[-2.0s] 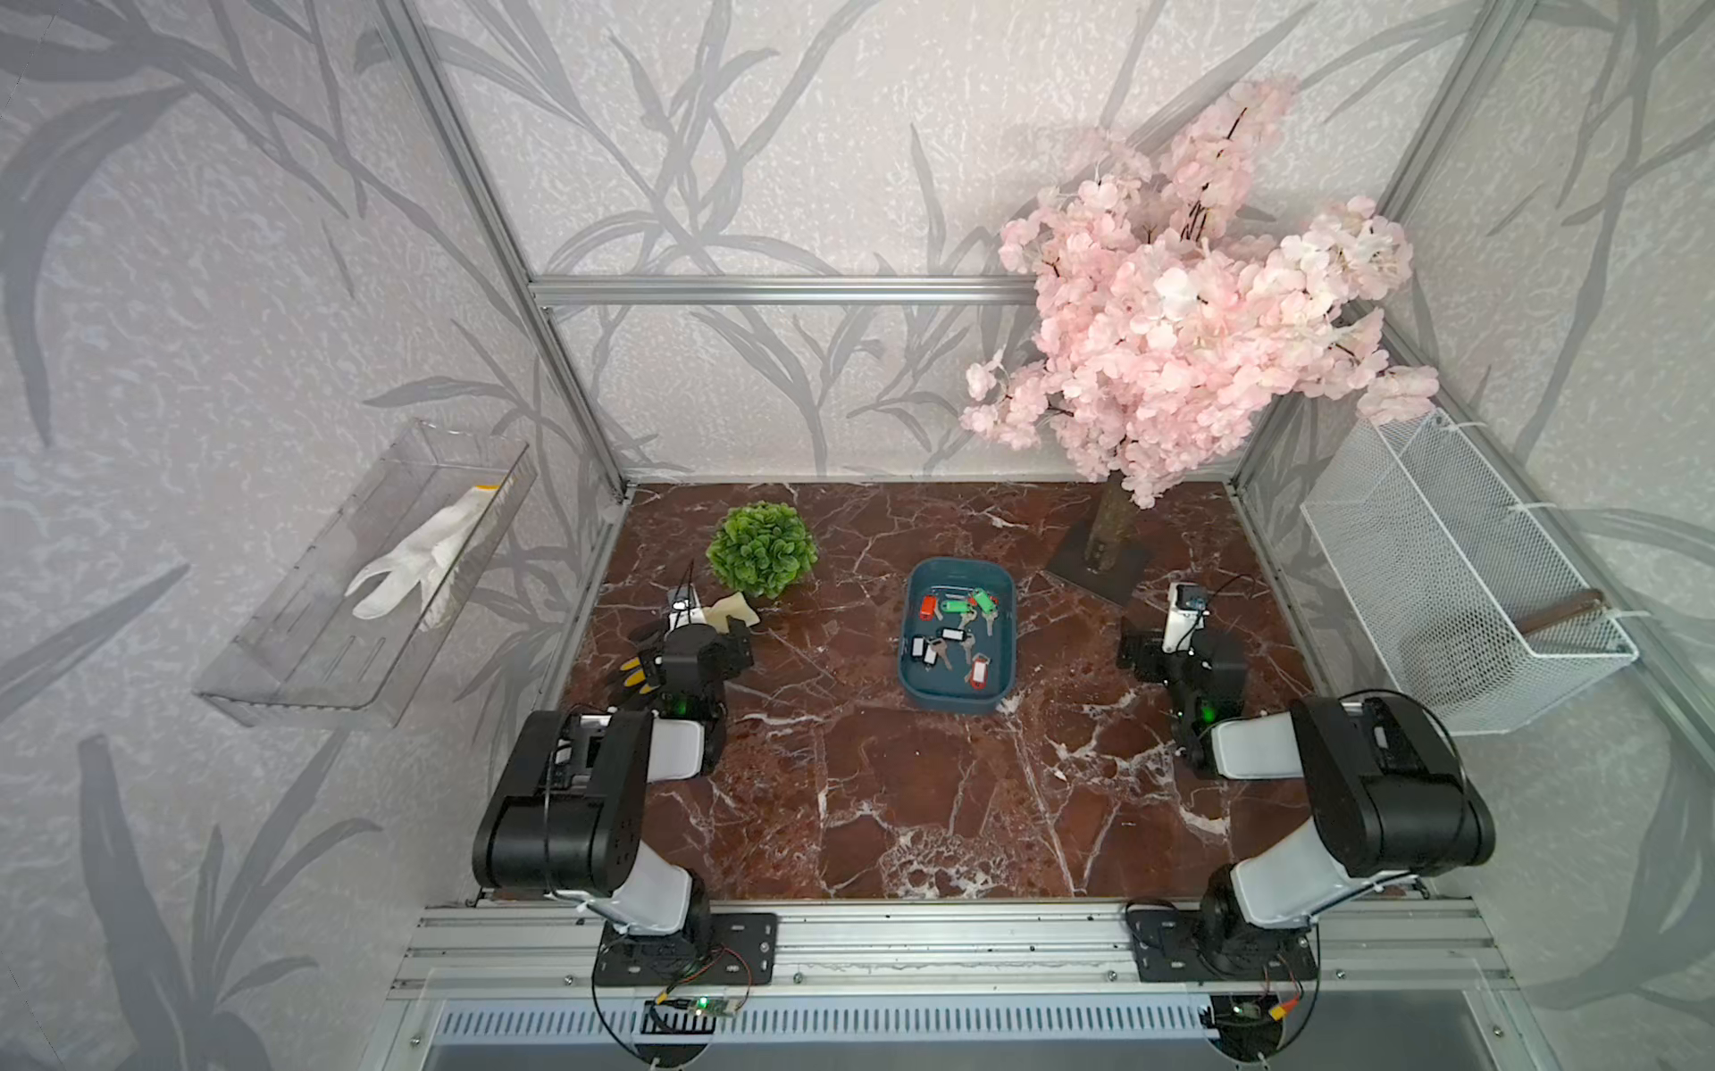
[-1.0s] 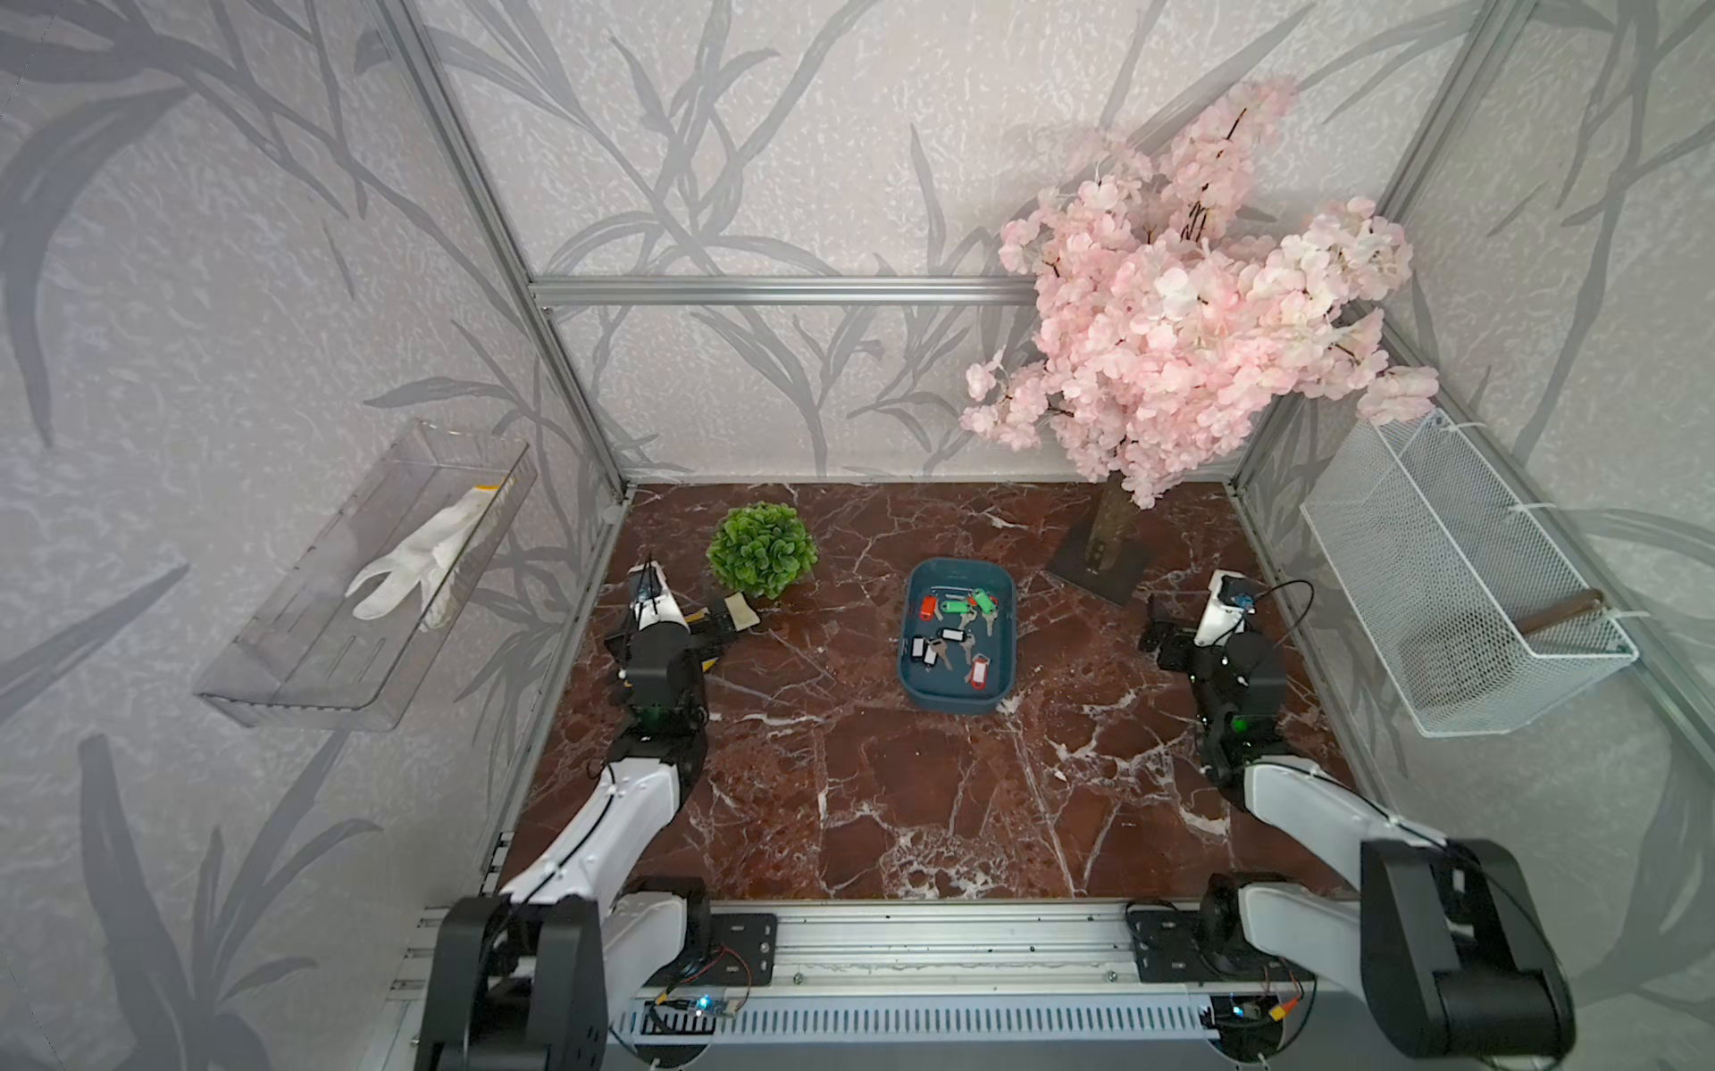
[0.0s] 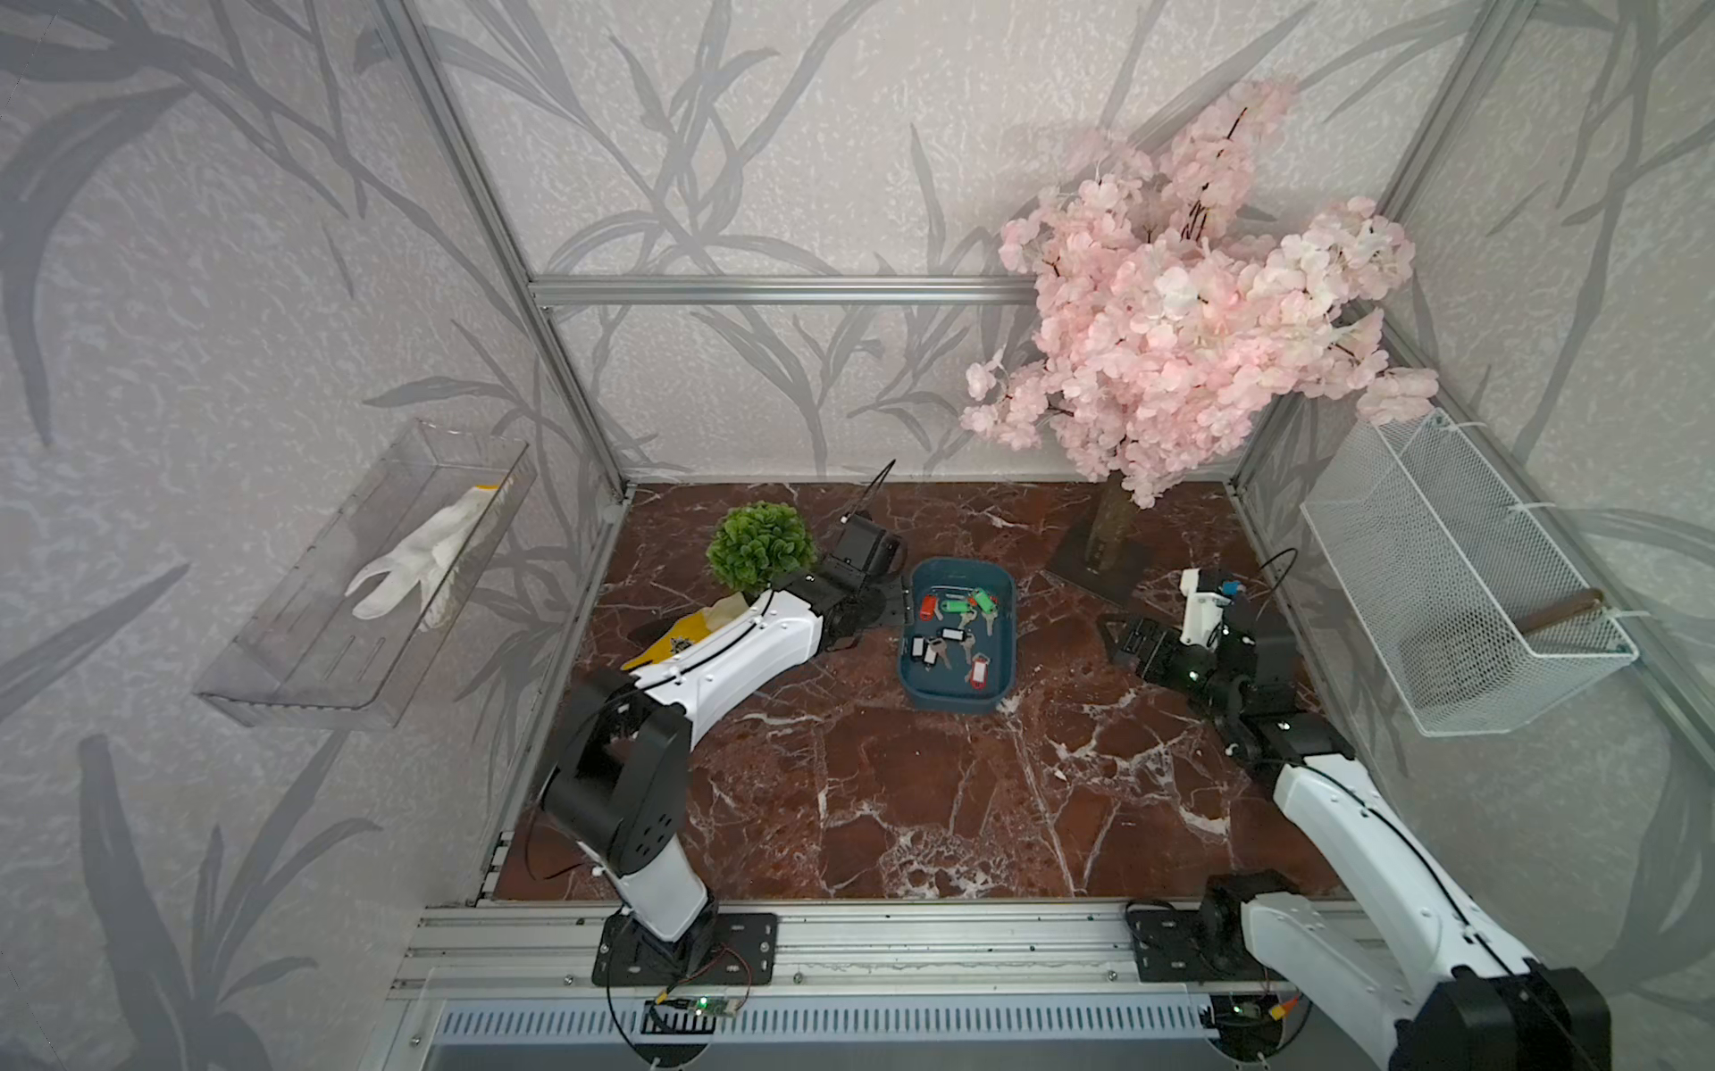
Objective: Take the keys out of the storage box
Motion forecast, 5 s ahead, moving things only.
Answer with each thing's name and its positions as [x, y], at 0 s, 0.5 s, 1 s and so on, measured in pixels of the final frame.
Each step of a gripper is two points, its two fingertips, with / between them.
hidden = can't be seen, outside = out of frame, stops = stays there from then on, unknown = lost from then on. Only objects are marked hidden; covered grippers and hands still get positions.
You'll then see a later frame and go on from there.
teal storage box: [957, 635] [957, 635] [957, 635] [957, 634] [924, 665] [872, 697] [849, 703] stops
key with black tag: [957, 637] [957, 637] [957, 637] [957, 637] [922, 668] [871, 698] [851, 703] stops
key with green tag: [957, 608] [957, 608] [957, 608] [954, 607] [922, 638] [869, 668] [849, 672] [844, 672] hidden hidden hidden
key with black tag: [935, 653] [935, 653] [935, 653] [936, 653] [903, 686] [852, 721] [832, 728] stops
key with black tag: [916, 648] [916, 648] [916, 648] [917, 648] [884, 682] [832, 718] [811, 725] stops
key with green tag: [983, 608] [983, 608] [983, 608] [981, 607] [950, 634] [896, 661] [875, 666] stops
key with red tag: [927, 610] [927, 610] [927, 610] [928, 610] [897, 639] [841, 668] [819, 674] [815, 675] hidden hidden hidden
key with red and white tag: [978, 667] [978, 667] [978, 667] [979, 666] [948, 699] [898, 732] [878, 736] stops
robot's left gripper: [859, 602]/[906, 597] [889, 612]/[918, 610] [901, 610]/[911, 609] [904, 612]/[908, 612] [874, 643]/[877, 643] [809, 683]/[813, 683] [778, 690]/[795, 688] [801, 668]/[834, 666] [847, 689]/[873, 688] stops

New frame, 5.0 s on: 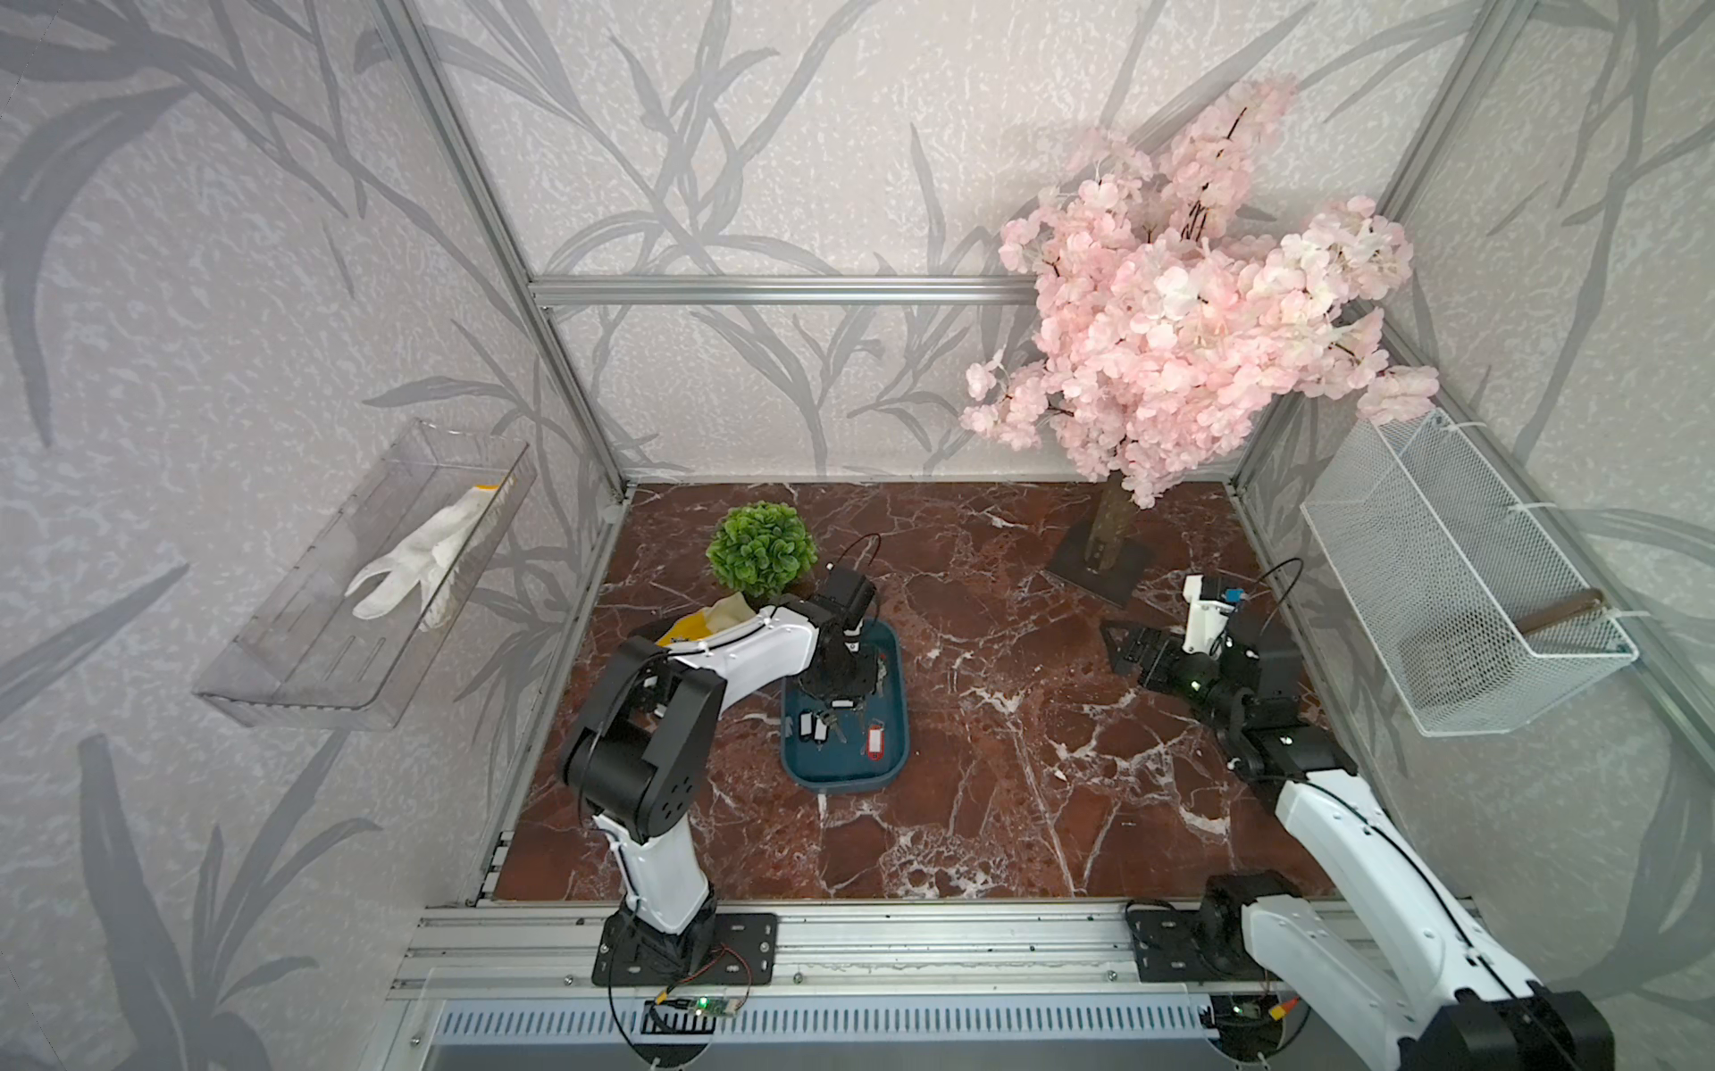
key with black tag: [847, 704] [849, 704] [857, 688] [909, 610] [943, 596] stops
robot's left gripper: [853, 692]/[864, 692] [858, 693]/[861, 693] [859, 672]/[859, 672] [908, 581]/[908, 581] [947, 578]/[947, 578] [954, 583]/[954, 583] [942, 583]/[962, 585] [883, 582]/[919, 586] [839, 648]/[878, 648] [854, 657]/[869, 656] [855, 657]/[867, 656]

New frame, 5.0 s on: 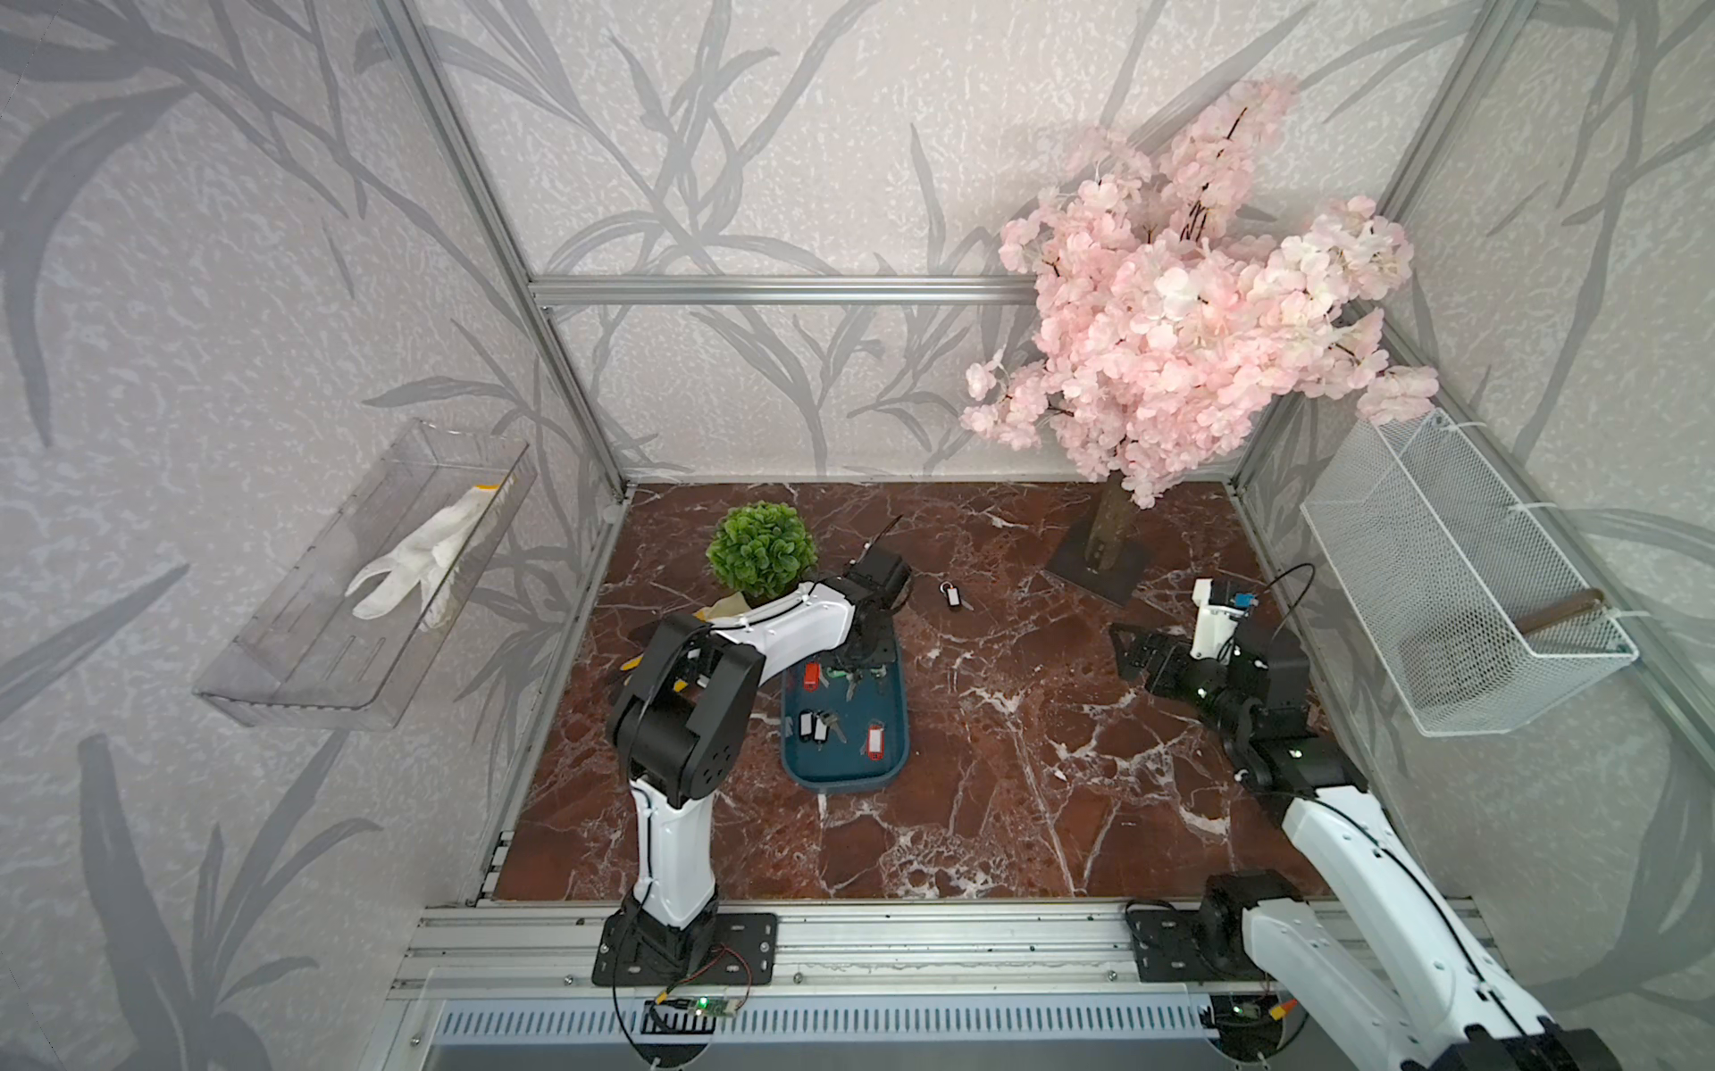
key with green tag: [844, 672] [844, 672] [845, 691] hidden hidden hidden hidden [957, 656] stops
robot's left gripper: [855, 657]/[867, 656] [859, 659]/[862, 659] [853, 667]/[853, 667] [866, 639]/[866, 639] [931, 614]/[931, 614] [944, 637]/[944, 637] [958, 645]/[958, 645] [952, 643]/[963, 645] [896, 610]/[936, 612] [768, 646]/[826, 631] [796, 663]/[831, 651]
robot's right gripper: [1111, 627]/[1169, 641] [1111, 627]/[1169, 641] [1111, 627]/[1168, 642] [1111, 628]/[1169, 641] [1115, 627]/[1173, 640] [1116, 628]/[1176, 642] [1116, 628]/[1176, 642] [1115, 629]/[1173, 643] [1102, 620]/[1158, 629] [1075, 627]/[1129, 631] [1066, 633]/[1120, 632]

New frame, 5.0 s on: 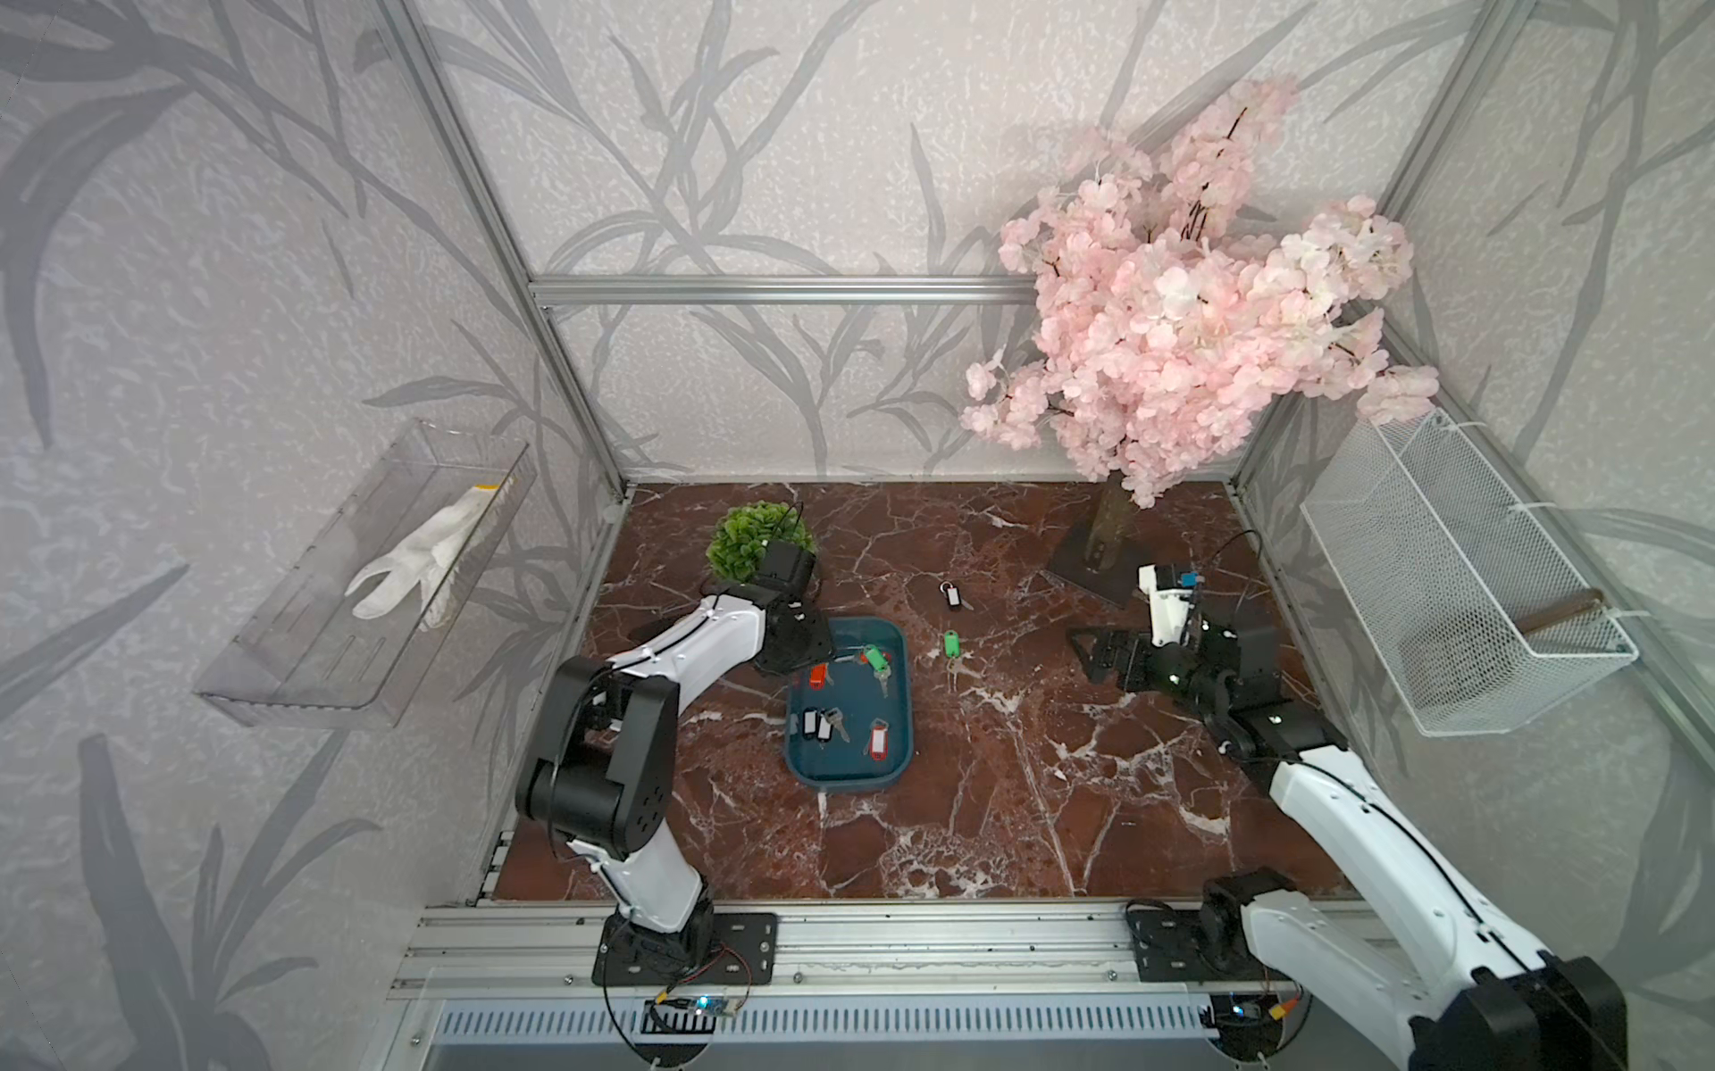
robot's left gripper: [796, 663]/[831, 651] [814, 653]/[845, 642] [760, 654]/[806, 633] [743, 732]/[789, 703] [745, 731]/[791, 700] [744, 732]/[792, 700] [744, 734]/[792, 701] [744, 734]/[792, 702] [740, 732]/[789, 700] [735, 708]/[790, 675] [733, 689]/[790, 655]
robot's right gripper: [1066, 633]/[1120, 632] [990, 654]/[1035, 627] [897, 670]/[924, 626] [844, 710]/[865, 672] [829, 726]/[848, 694] [828, 724]/[843, 699] [831, 717]/[840, 701] [837, 706]/[839, 704] [845, 698]/[846, 695] [877, 670]/[878, 668] [967, 704]/[969, 702]

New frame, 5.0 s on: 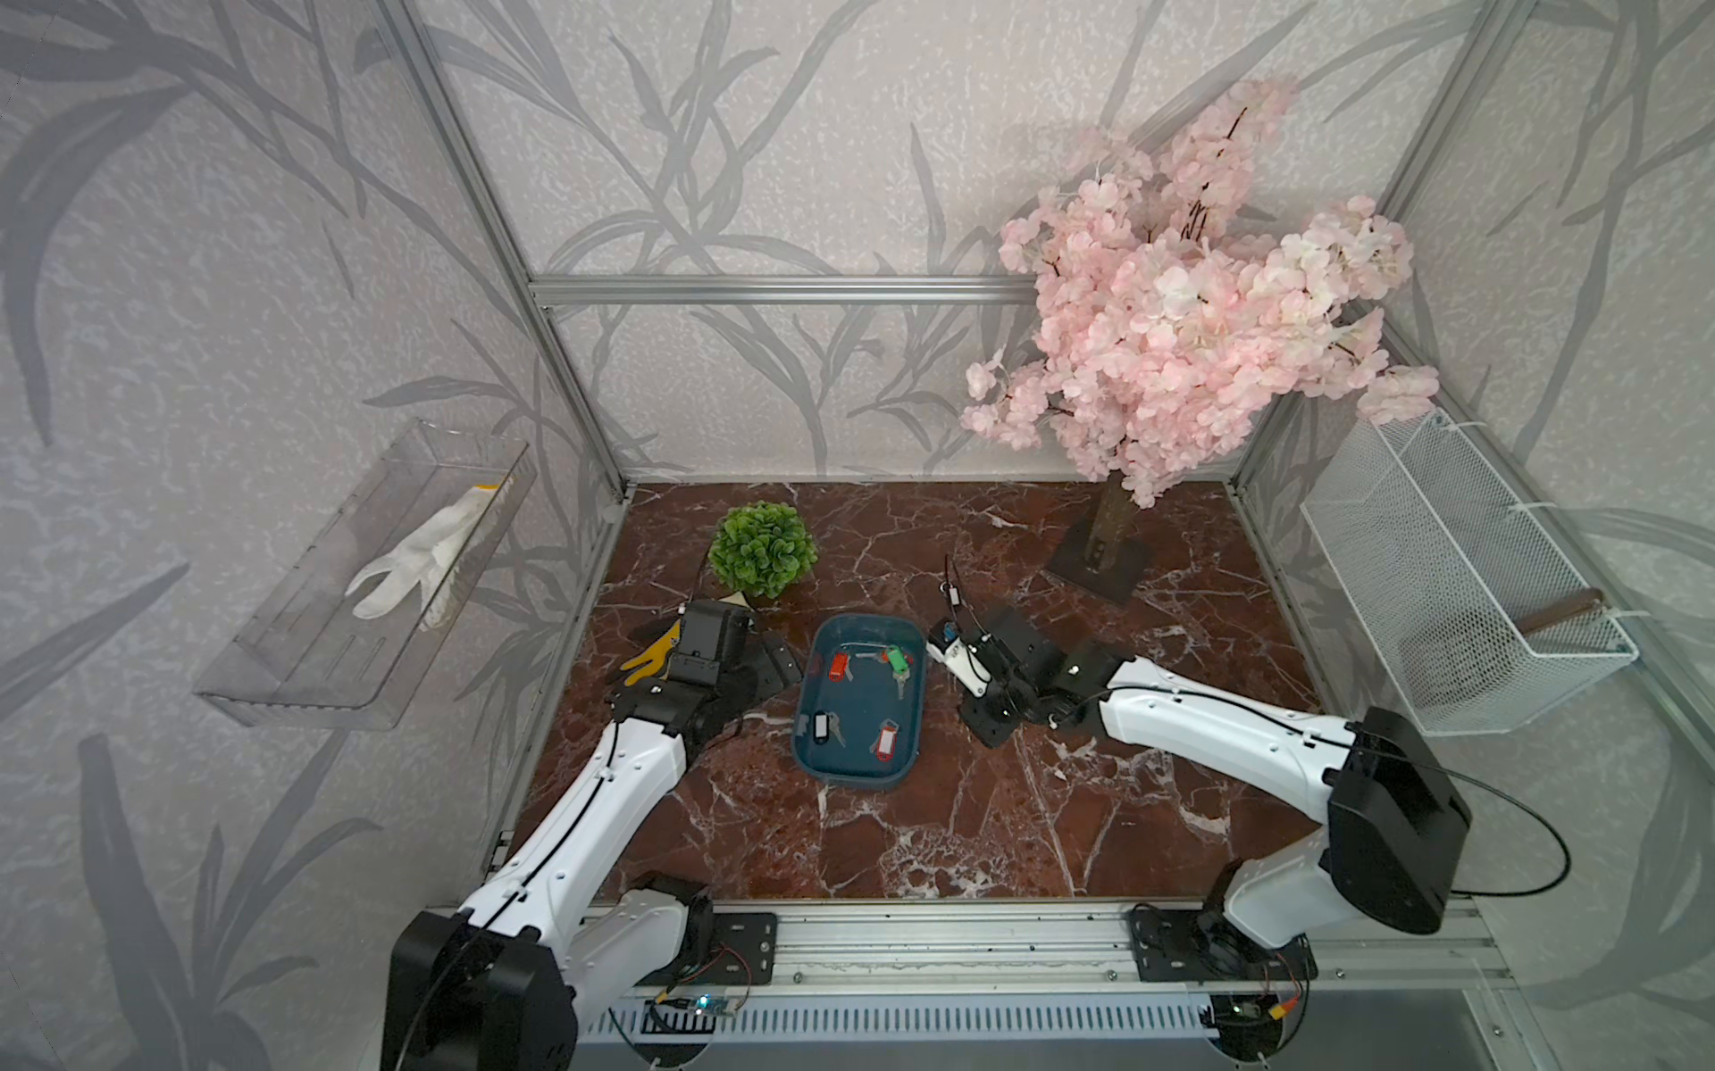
robot's left gripper: [733, 689]/[790, 655] [733, 685]/[789, 651] [733, 677]/[791, 647] [747, 677]/[799, 653] [771, 695]/[813, 670] [782, 718]/[806, 702] [789, 723]/[805, 712] [791, 724]/[806, 714] [788, 723]/[804, 713] [764, 714]/[803, 689] [734, 698]/[788, 659]
robot's right gripper: [967, 704]/[969, 702] [964, 711]/[966, 709] [961, 714]/[964, 711] [954, 708]/[978, 691] [914, 682]/[943, 657] [829, 723]/[854, 692] [818, 730]/[837, 706] [818, 729]/[828, 716] [824, 723]/[825, 721] [836, 705]/[838, 703] [898, 684]/[900, 681]

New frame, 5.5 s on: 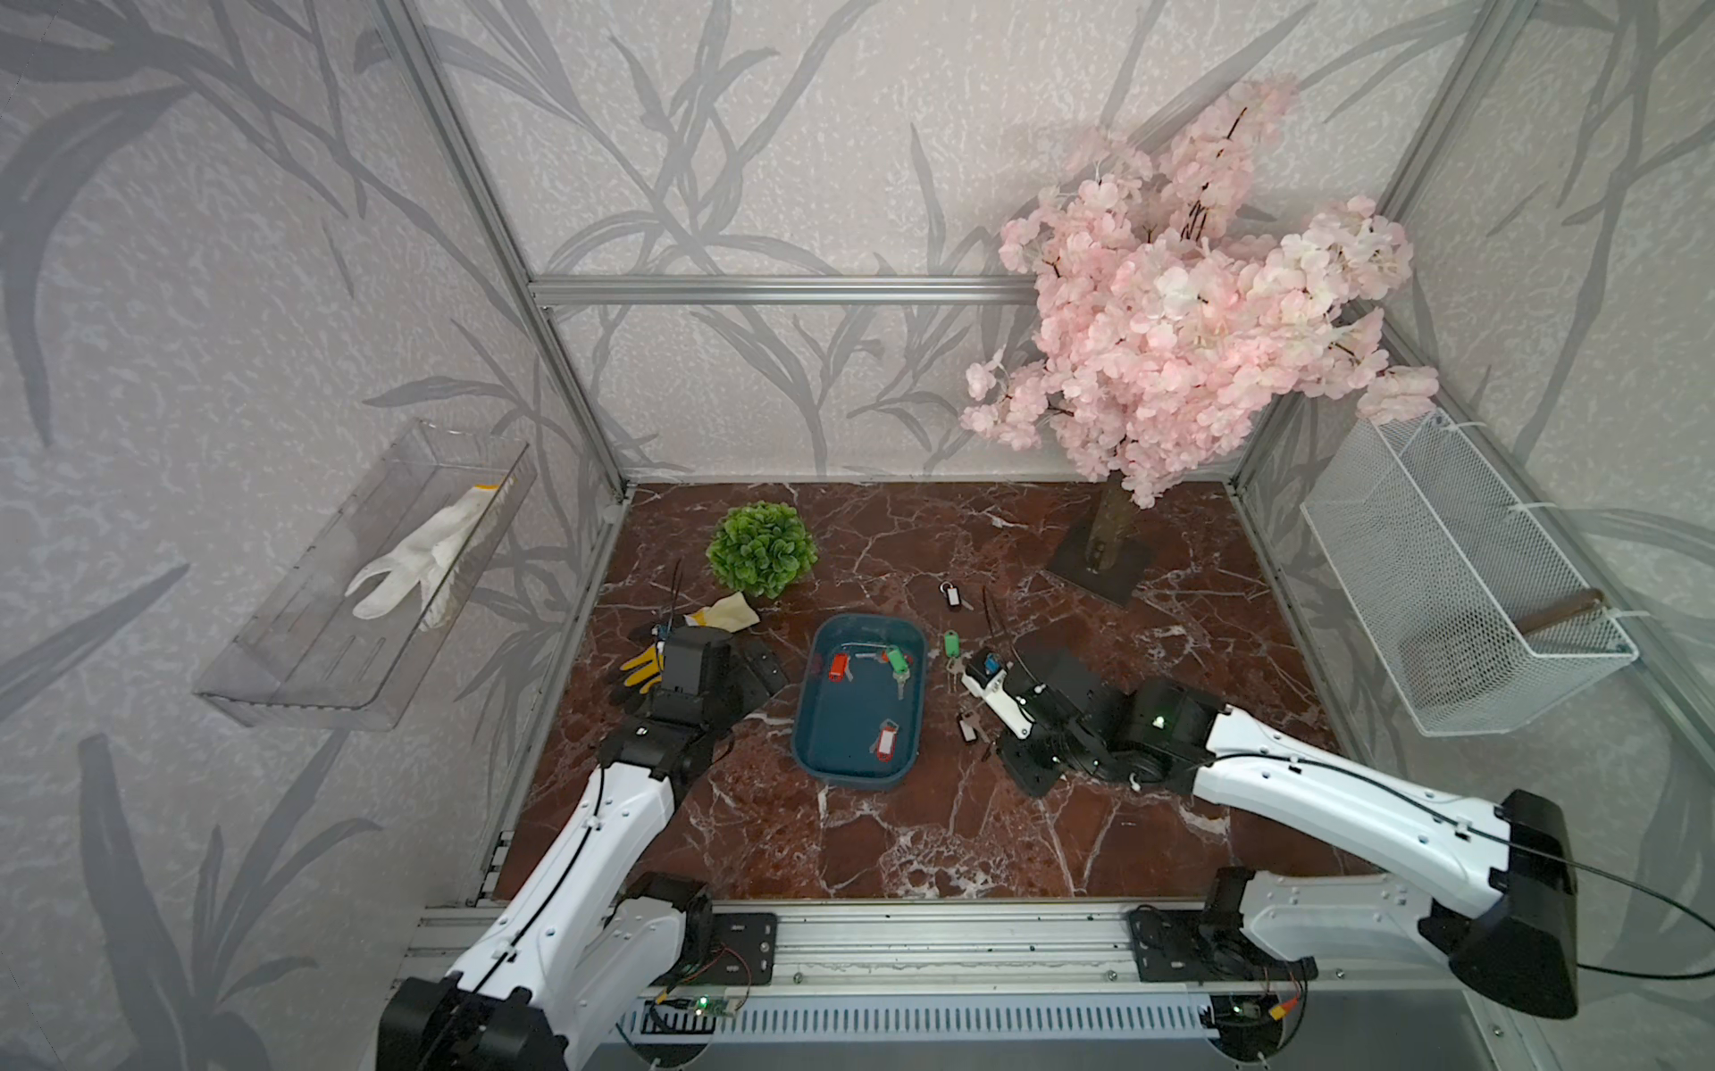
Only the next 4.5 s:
robot's left gripper: [718, 697]/[772, 655] [715, 696]/[769, 654] [713, 696]/[767, 654] [711, 698]/[766, 656] [726, 676]/[777, 644] [764, 669]/[810, 647] [846, 646]/[882, 642] [868, 650]/[889, 651] [880, 648]/[895, 648] [886, 648]/[895, 649]
robot's right gripper: [999, 744]/[1001, 742] [1005, 795]/[1007, 793] [977, 800]/[979, 798] [969, 795]/[987, 778] [989, 713]/[1028, 690] [1038, 658]/[1101, 645] stops

